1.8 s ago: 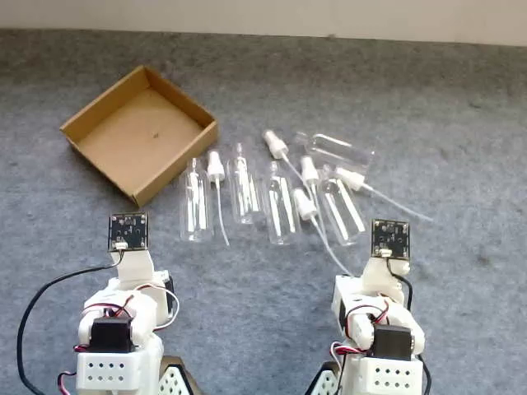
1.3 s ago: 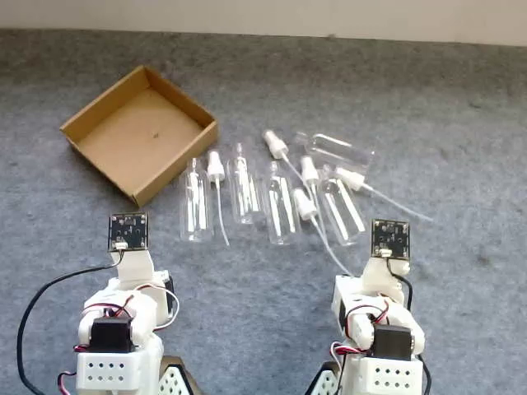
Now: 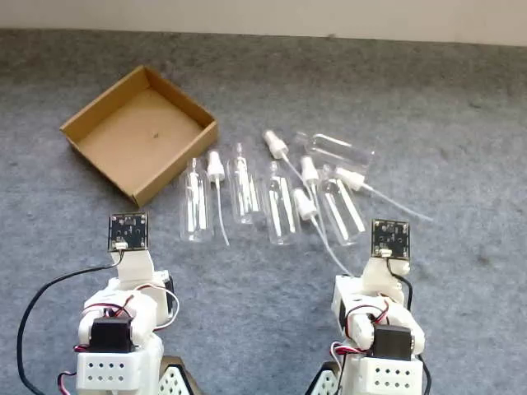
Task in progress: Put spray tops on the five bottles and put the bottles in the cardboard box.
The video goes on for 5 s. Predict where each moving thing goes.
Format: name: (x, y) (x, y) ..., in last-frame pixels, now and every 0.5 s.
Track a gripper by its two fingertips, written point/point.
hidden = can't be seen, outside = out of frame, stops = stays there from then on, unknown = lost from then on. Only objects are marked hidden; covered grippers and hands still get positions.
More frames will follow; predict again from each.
left gripper: (140, 263)/(150, 263) (140, 263)/(150, 263) (140, 263)/(150, 263) (140, 263)/(150, 263) (115, 249)/(124, 247) (102, 232)/(110, 230) (130, 227)/(139, 227) (157, 222)/(167, 224) (172, 206)/(203, 211) (169, 198)/(218, 198) (171, 204)/(221, 203)

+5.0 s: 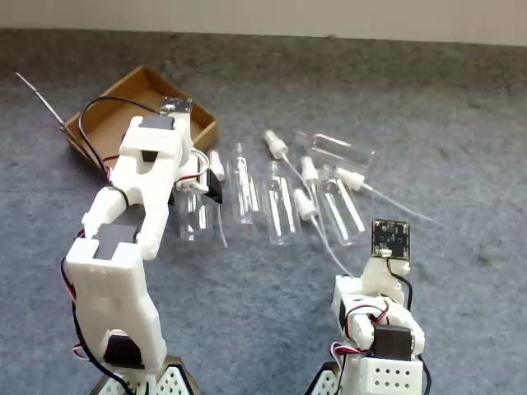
clear plastic bottle: (195, 202) (189, 202) (203, 202) (198, 189) (197, 191) (190, 204) (189, 209) (191, 209) (196, 210) (202, 207) (202, 201)
left gripper: (171, 204)/(221, 203) (171, 203)/(209, 204) (184, 199)/(226, 205) (178, 186)/(223, 190) (175, 182)/(225, 186) (165, 195)/(221, 199) (162, 202)/(221, 206) (163, 202)/(223, 206) (168, 203)/(226, 207) (177, 200)/(232, 201) (177, 194)/(233, 193)
right gripper: (364, 272)/(374, 272) (364, 272)/(374, 272) (364, 272)/(374, 272) (364, 272)/(374, 272) (364, 272)/(374, 272) (364, 272)/(374, 272) (364, 272)/(374, 272) (364, 272)/(374, 272) (364, 269)/(374, 269) (365, 260)/(374, 258) (368, 272)/(377, 270)

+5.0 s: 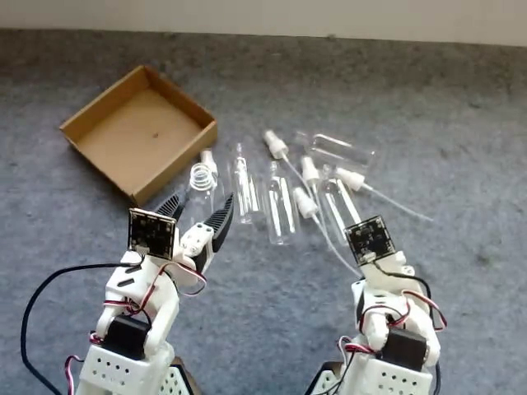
clear plastic bottle: (202, 201) (202, 201) (202, 201) (202, 203) (203, 205) (203, 205) (204, 206) (209, 208) (214, 211) (231, 222) (235, 224)
clear plastic bottle: (340, 207) (340, 207) (340, 207) (340, 207) (337, 209) (332, 211) (329, 213) (332, 212) stops
clear plastic bottle: (337, 151) (337, 151) (337, 151) (337, 151) (333, 150) (329, 149) stops
white spray top with tube: (314, 188) (314, 188) (314, 188) (314, 188) (309, 189) (304, 190) stops
white spray top with tube: (316, 219) (316, 219) (316, 219) (316, 219) (312, 221) (308, 223) (304, 225) stops
white spray top with tube: (367, 188) (367, 188) (367, 188) (367, 188) hidden hidden hidden hidden (385, 155) hidden (357, 118)
left gripper: (177, 194)/(233, 193) (177, 194)/(233, 193) (177, 194)/(233, 193) (178, 198)/(232, 196) (178, 198)/(232, 197) (178, 198)/(233, 198) (179, 199)/(234, 199) (184, 201)/(239, 203) (189, 203)/(244, 207) (207, 212)/(261, 221) (211, 214)/(265, 224)
right gripper: (368, 272)/(377, 270) (397, 275)/(407, 272) (418, 239)/(429, 237) (397, 217)/(409, 210) (375, 205)/(389, 194) (356, 195)/(371, 180) (344, 185)/(360, 167) (358, 174)/(373, 157) (371, 163)/(385, 146) (393, 117)/(410, 111) (339, 118)/(368, 108)

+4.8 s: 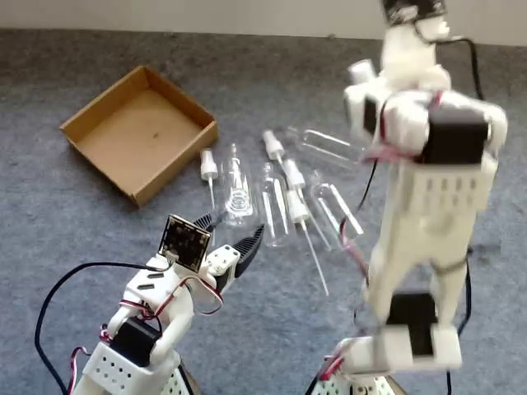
clear plastic bottle: (235, 224) (236, 225) (228, 227) (227, 208) (237, 200) (265, 233) (293, 266) stops
white spray top with tube: (375, 96) (329, 150) (341, 189) (337, 212) (336, 197) (351, 186) (366, 175) (346, 194) (332, 197) (328, 193) (324, 189)
left gripper: (211, 214)/(264, 224) (212, 214)/(265, 225) (202, 218)/(256, 231) (197, 200)/(258, 209) (207, 186)/(273, 192) (241, 216)/(299, 236) (276, 245)/(324, 279) stops
right gripper: (362, 99)/(385, 91) (305, 146)/(341, 134) (319, 183)/(352, 172) (316, 207)/(346, 196) (317, 190)/(350, 184) (334, 175)/(372, 175) (351, 160)/(394, 165) (328, 183)/(370, 182) (314, 187)/(354, 183) (309, 183)/(348, 178) (305, 178)/(344, 173)

